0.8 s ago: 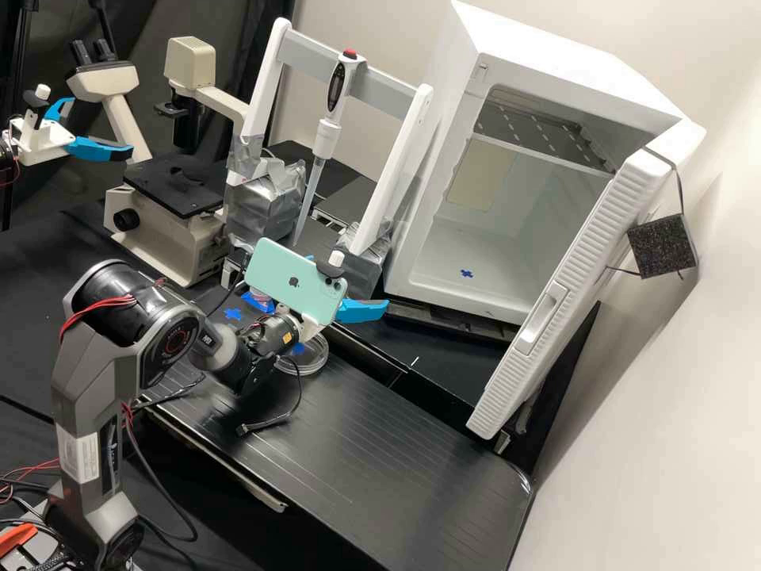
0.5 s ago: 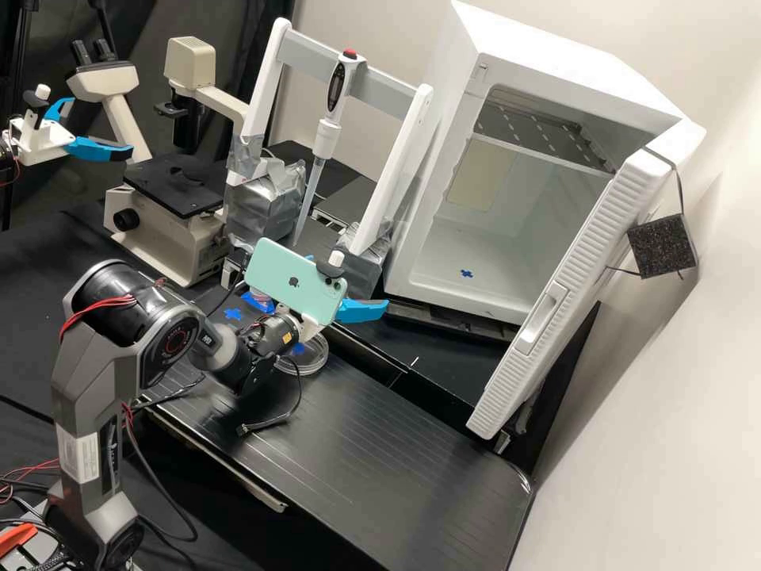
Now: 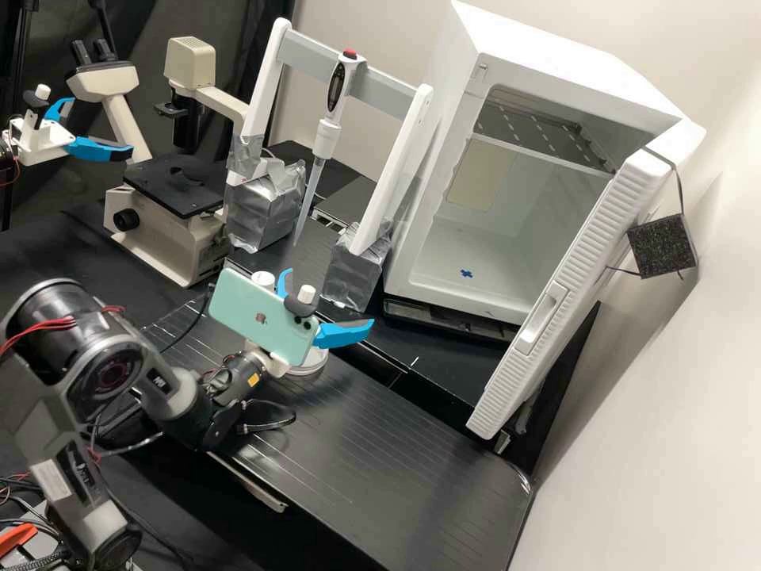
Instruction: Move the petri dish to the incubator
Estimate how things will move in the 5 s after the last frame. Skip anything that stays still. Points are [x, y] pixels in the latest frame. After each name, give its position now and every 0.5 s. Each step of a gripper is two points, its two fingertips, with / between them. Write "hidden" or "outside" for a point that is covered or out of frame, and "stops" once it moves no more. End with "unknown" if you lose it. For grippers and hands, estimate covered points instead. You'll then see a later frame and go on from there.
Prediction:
clear petri dish with blue mark: [300, 351] [300, 351] [300, 349] [306, 345] [305, 346] [304, 346] [304, 346] [304, 346] [306, 346] [309, 346] [335, 340]
robot's right gripper: [368, 327]/[288, 276] [349, 348]/[263, 299] [338, 353]/[250, 311] [342, 363]/[254, 319] [344, 364]/[256, 318] [353, 376]/[270, 323] [352, 375]/[271, 322] [346, 363]/[286, 325] stops

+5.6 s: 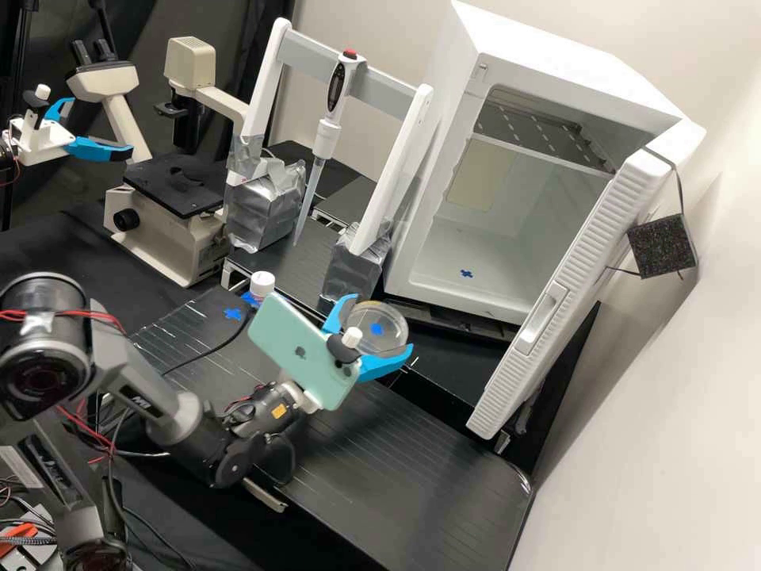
clear petri dish with blue mark: [376, 330] [454, 249] [473, 252] [472, 264] [469, 272] stops
robot's right gripper: [417, 350]/[363, 297] [483, 271]/[429, 222] [502, 272]/[454, 226] [503, 281]/[456, 238] [504, 290]/[457, 249] [500, 296]/[453, 258] [500, 286]/[453, 249] [500, 291]/[453, 254] [502, 296]/[439, 247] [488, 301]/[424, 250] [473, 313]/[403, 250]

